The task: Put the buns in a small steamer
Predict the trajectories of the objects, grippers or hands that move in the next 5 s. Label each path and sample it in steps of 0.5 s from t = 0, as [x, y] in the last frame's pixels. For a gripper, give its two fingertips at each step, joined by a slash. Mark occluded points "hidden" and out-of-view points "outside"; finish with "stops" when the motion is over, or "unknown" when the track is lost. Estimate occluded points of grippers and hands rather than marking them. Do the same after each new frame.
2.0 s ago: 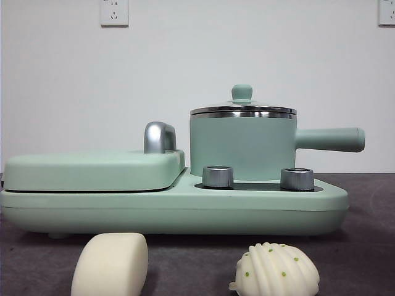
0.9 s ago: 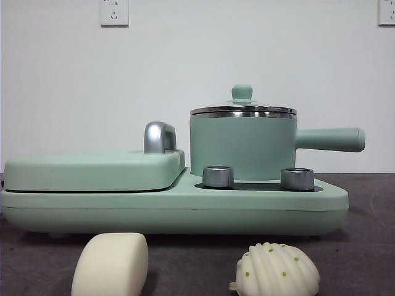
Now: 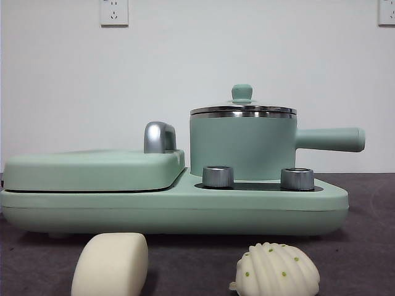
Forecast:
glass lid with green knob: [243, 104] [243, 104] [243, 104] [243, 104] [243, 104] [243, 104] [243, 103] [234, 96] [197, 72] [143, 76] [123, 77]
left gripper: outside [45, 4]/[71, 0] [87, 17]/[118, 0] [164, 38]/[203, 0] [214, 78]/[257, 49] [230, 100]/[266, 87] [232, 100]/[256, 96] [224, 92]/[246, 88] [189, 63]/[210, 61] [136, 66]/[156, 66] [116, 68]/[136, 68]
right gripper: outside outside outside outside outside outside outside outside outside [206, 0]/[273, 84] [73, 146]/[191, 189]

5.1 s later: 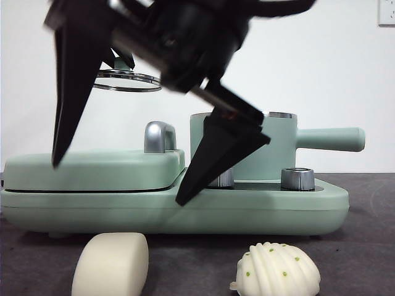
glass lid with green knob: [122, 77] [114, 77] stops
plain white steamed bun: [110, 269] [112, 269] [137, 208] [197, 74] [244, 120] hidden hidden hidden hidden hidden hidden
ridged bun with green specks: [276, 273] [276, 273] [276, 273] [276, 273] [276, 273] [276, 273] [276, 273] [276, 273] [276, 273] [276, 273] [266, 206]
left gripper: [115, 68]/[134, 68] [107, 68]/[127, 68] stops
right gripper: [54, 167]/[179, 204] [74, 256]/[169, 260] [126, 198]/[162, 201] [187, 64]/[212, 70] [232, 118]/[249, 120] [222, 130]/[240, 133] [207, 124]/[245, 136] [203, 82]/[249, 97] [244, 67]/[305, 89] [242, 207]/[319, 206] [229, 218]/[295, 204]

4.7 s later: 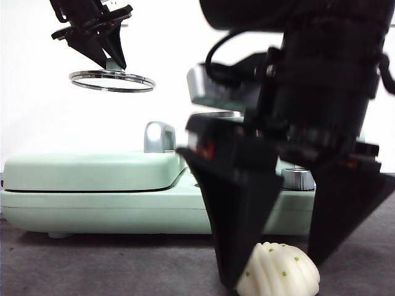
glass lid with green knob: [112, 78] [112, 78] [112, 78] [112, 78] [112, 78] [112, 78] [126, 77] [183, 70] [234, 69] [245, 90] [245, 102]
ridged bun with green specks: [276, 273] [259, 164] [243, 62] [256, 114] hidden hidden hidden hidden hidden hidden hidden
left gripper: [106, 69]/[125, 69] [106, 69]/[125, 69] [106, 69]/[125, 69] [106, 69]/[125, 69] [106, 69]/[125, 69] [106, 70]/[125, 69] [119, 68]/[138, 68] [173, 58]/[194, 57] [222, 56]/[247, 54] [234, 80]/[257, 78] [235, 97]/[257, 94]
right gripper: [230, 288]/[310, 269] [229, 174]/[286, 162] [229, 67]/[262, 62] [245, 120]/[267, 115] [243, 138]/[274, 136] [239, 95]/[281, 98] [249, 7]/[292, 18] outside outside outside outside

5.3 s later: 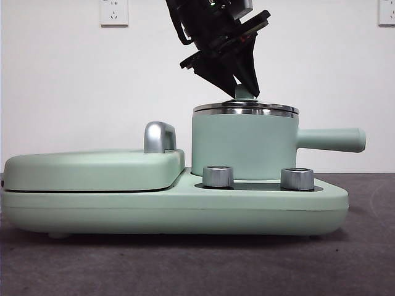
left gripper: [236, 99]/[258, 96] [232, 102]/[273, 94] outside outside outside outside outside outside outside outside outside

